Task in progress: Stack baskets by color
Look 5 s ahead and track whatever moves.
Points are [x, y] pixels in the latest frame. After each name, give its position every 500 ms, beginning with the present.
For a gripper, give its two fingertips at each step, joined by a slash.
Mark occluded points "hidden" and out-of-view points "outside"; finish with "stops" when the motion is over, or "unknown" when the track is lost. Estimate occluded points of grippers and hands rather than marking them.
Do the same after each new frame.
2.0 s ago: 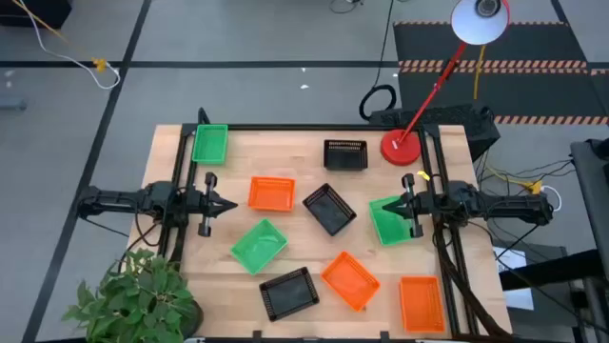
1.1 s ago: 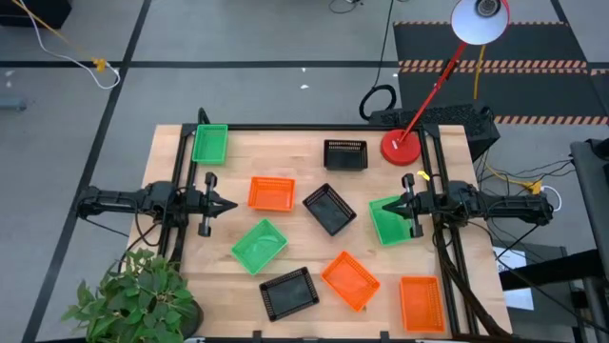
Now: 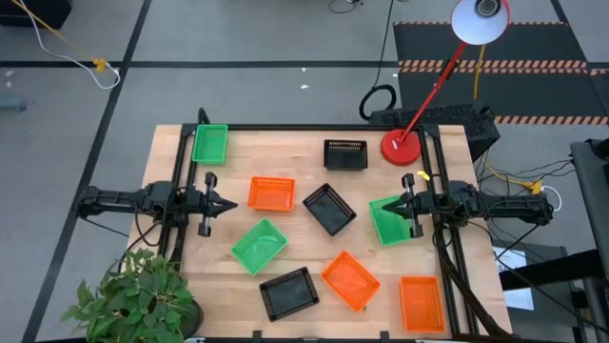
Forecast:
green plastic basket: [391, 220] [391, 220] [391, 220] [391, 220] [391, 220] [391, 220] [391, 219] [390, 218] [388, 217] [381, 214] [374, 211]
robot's right gripper: [382, 210]/[382, 210] [382, 210]/[382, 210] [382, 210]/[382, 210] [383, 208]/[383, 208] [388, 208]/[388, 208] [387, 219]/[387, 218] [398, 240]/[397, 233] [398, 242]/[397, 234] [397, 237]/[397, 237] [394, 238]/[394, 237] [386, 235]/[386, 235]

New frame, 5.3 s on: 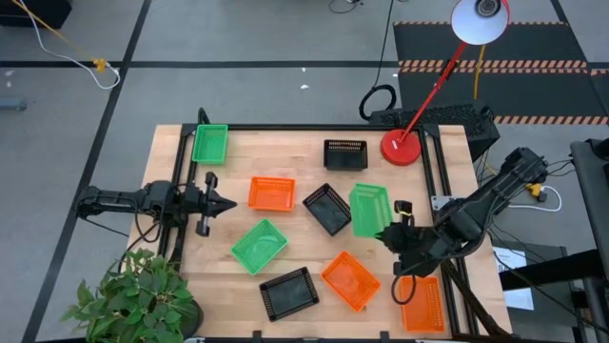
green plastic basket: [370, 210] [360, 207] [350, 203] [349, 209] [349, 214] [347, 219] [346, 220] [344, 215] [342, 203] [343, 184] [348, 179]
robot's left gripper: [236, 205]/[236, 205] [224, 195]/[224, 195] [254, 198]/[254, 198] [313, 213]/[311, 225] [340, 221]/[336, 234] [339, 233]/[335, 247] [336, 224]/[330, 240] [336, 222]/[331, 233] [334, 180]/[339, 192] [331, 175]/[338, 185] [337, 180]/[340, 185]
robot's right gripper: [376, 235]/[376, 235] [365, 232]/[365, 232] [356, 227]/[356, 227] [355, 226]/[355, 225] [357, 237]/[357, 236] [358, 243]/[358, 242] [356, 244]/[356, 243] [355, 245]/[355, 244] [344, 223]/[344, 222] [347, 205]/[348, 204] [349, 200]/[349, 200]

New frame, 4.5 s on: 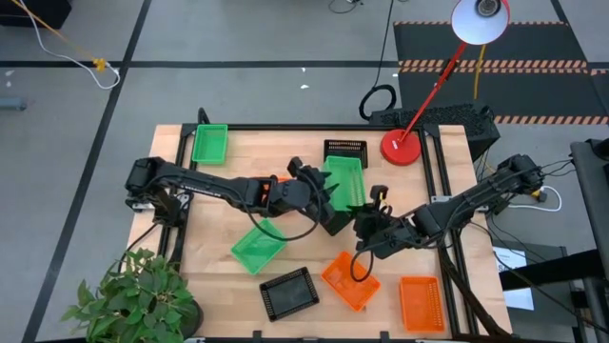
green plastic basket: [343, 184] [348, 179] [339, 202] [336, 217] [336, 220] [326, 212] [296, 185] [248, 153] [216, 135] [206, 131] [201, 134]
robot's left gripper: [331, 175]/[338, 185] [337, 180]/[340, 185] [333, 199]/[331, 215] [326, 218]/[319, 228] [326, 227]/[323, 230] [322, 228]/[322, 229] [300, 200]/[300, 201] [264, 166]/[264, 166] [232, 142]/[232, 143] [216, 130]/[216, 130] [217, 135]/[218, 135]
robot's right gripper: [347, 205]/[348, 204] [349, 200]/[349, 200] [346, 226]/[346, 226] [347, 236]/[347, 236] [349, 239]/[349, 239] [348, 236]/[346, 225] [362, 218]/[364, 202] [363, 215]/[365, 203] [361, 205]/[363, 195] stops

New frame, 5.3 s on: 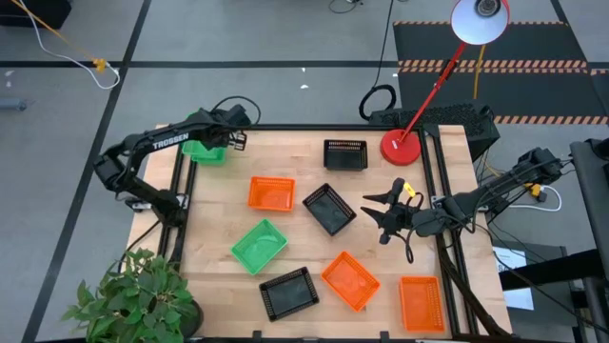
robot's left gripper: [218, 137]/[219, 138] [220, 134]/[221, 134] [220, 134]/[221, 134] [220, 138]/[222, 138] [220, 139]/[225, 140] [219, 132]/[229, 134] [258, 156]/[265, 163] [272, 161]/[277, 171] stops
robot's right gripper: [361, 206]/[364, 196] [361, 206]/[364, 196] [361, 206]/[364, 196] [361, 206]/[364, 196] [361, 206]/[364, 196] [361, 206]/[364, 196] [350, 216]/[351, 206] [318, 219]/[320, 210] [318, 225]/[320, 217] [323, 221]/[324, 216] [333, 216]/[333, 216]

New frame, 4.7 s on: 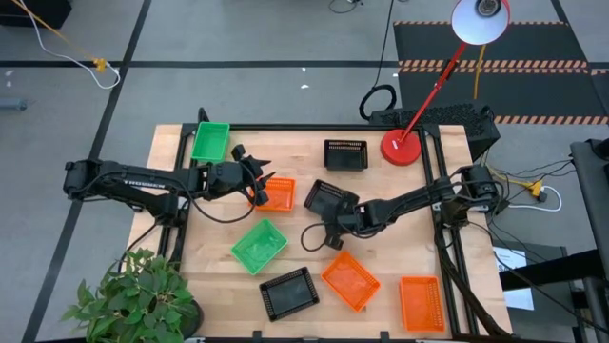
black plastic basket: [331, 203] [336, 197] [341, 165] [348, 144] [346, 144] [346, 146] [344, 146] [344, 147] stops
robot's right gripper: [328, 218]/[329, 217] [337, 212]/[337, 212] [347, 182]/[347, 182] [354, 158]/[354, 158] [351, 158]/[351, 158] [350, 158]/[350, 158] [348, 159]/[348, 159] [349, 160]/[349, 159] [349, 159]/[349, 159] [349, 158]/[349, 158] [350, 164]/[350, 159]

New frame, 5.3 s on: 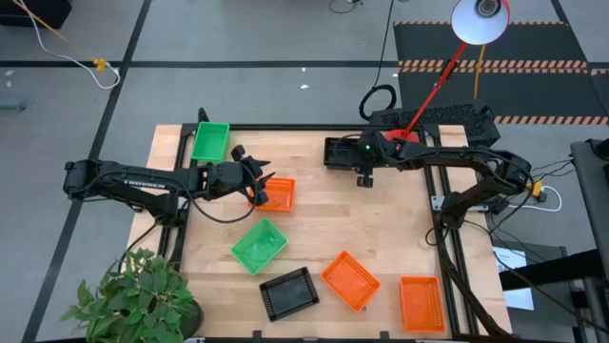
robot's left gripper: [271, 163]/[275, 172] [271, 163]/[275, 172] [271, 163]/[275, 172] [271, 163]/[275, 172] [283, 181]/[285, 193] [319, 219]/[317, 232] [342, 274]/[335, 284] [341, 296]/[334, 306] [341, 297]/[334, 307] [333, 286]/[331, 290] [330, 287]/[330, 287]
robot's right gripper: [350, 162]/[351, 154] [357, 167]/[359, 160] [361, 172]/[362, 169] [361, 169]/[361, 168] [363, 200]/[364, 199] [369, 210]/[369, 209] [366, 221]/[366, 220] [360, 238]/[360, 236] [357, 242]/[357, 240] stops

